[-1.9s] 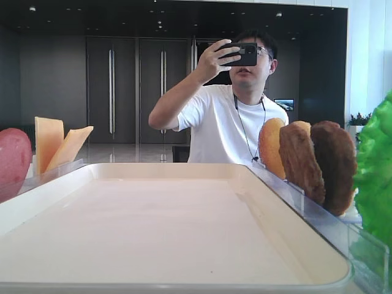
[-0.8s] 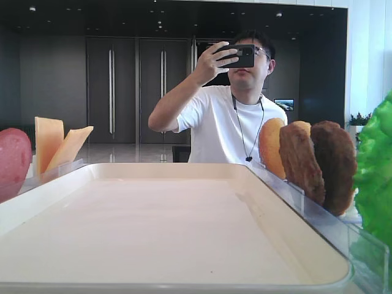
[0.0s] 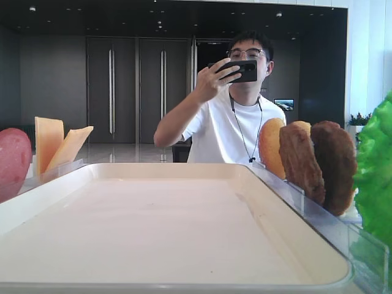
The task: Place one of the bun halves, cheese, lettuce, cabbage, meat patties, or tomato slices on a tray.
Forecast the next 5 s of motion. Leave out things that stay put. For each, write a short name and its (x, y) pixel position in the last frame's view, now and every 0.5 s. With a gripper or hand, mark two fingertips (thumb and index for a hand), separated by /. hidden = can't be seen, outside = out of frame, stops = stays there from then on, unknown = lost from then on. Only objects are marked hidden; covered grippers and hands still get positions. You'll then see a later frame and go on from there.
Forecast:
human hand on the left: (219, 78)/(230, 59) (207, 102)/(227, 94) (201, 111)/(217, 104) (215, 118)/(228, 117) (228, 125)/(239, 131) (234, 128)/(245, 136) (235, 129)/(246, 135) (236, 129)/(247, 135) (235, 130)/(246, 135) (232, 131)/(244, 135) (230, 132)/(242, 135)
human hand on the right: outside outside outside outside (252, 124)/(250, 127) outside outside outside outside outside (241, 115)/(241, 119)

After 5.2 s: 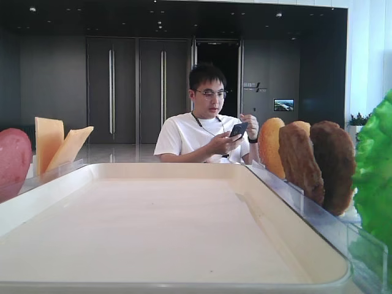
human hand on the left: (229, 132)/(241, 135) (228, 134)/(239, 136) (227, 135)/(238, 137) (226, 136)/(238, 137) (224, 136)/(235, 138) (221, 136)/(232, 138) (218, 136)/(229, 139) stops
human hand on the right: (241, 115)/(241, 119) (230, 115)/(229, 117) (219, 115)/(216, 114) (215, 115)/(211, 114) outside outside outside outside outside outside outside

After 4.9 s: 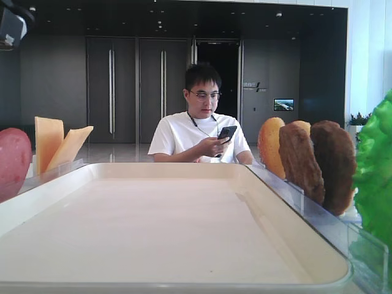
toasted bun half: hidden hidden hidden hidden hidden hidden (15, 102) (74, 83) (114, 96) (118, 123) (124, 132)
robot's left gripper: outside outside outside outside outside outside outside (49, 71)/(62, 54) (84, 87)/(95, 69) (89, 117)/(99, 98) (97, 123)/(106, 106)

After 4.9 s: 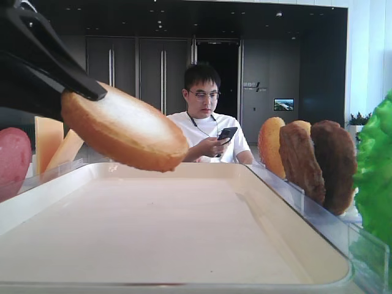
toasted bun half: (124, 126) (123, 164) (130, 171) (154, 186) (152, 193) (151, 204) (151, 214) (148, 219) (149, 214) (144, 226) (139, 237)
robot's left gripper: (95, 124)/(104, 107) (97, 161)/(107, 146) (105, 171)/(114, 156) (131, 184)/(142, 170) (128, 191)/(138, 178) (129, 208)/(140, 193) (116, 223)/(136, 199) (109, 231)/(132, 203) (102, 210)/(125, 185) (102, 200)/(124, 175) (74, 193)/(100, 168)

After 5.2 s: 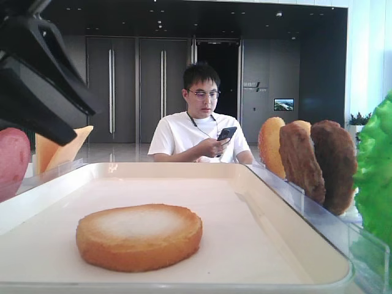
robot's left gripper: (79, 145)/(102, 120) (52, 66)/(76, 43) outside/(34, 6) outside outside outside stops

